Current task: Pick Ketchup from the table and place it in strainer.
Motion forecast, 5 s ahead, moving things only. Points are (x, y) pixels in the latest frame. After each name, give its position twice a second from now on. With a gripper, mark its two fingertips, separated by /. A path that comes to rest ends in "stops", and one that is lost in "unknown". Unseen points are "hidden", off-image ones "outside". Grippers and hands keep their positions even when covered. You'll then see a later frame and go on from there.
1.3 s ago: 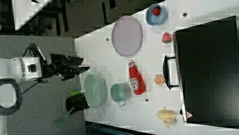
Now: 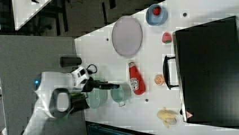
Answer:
red ketchup bottle: (136, 79) (136, 79) (137, 79) (136, 79) (130, 79) (117, 78) (91, 78) (89, 82) (87, 87) (91, 90) (95, 91)
black robot gripper: (119, 86)/(113, 85) (128, 85)/(122, 84) (137, 84)/(131, 83) (144, 83)/(137, 82) (138, 83)/(132, 81) (125, 83)/(118, 81) (99, 82)/(92, 81) (96, 88)/(90, 87) (93, 93)/(88, 92) (96, 97)/(91, 95) (93, 90)/(87, 87)

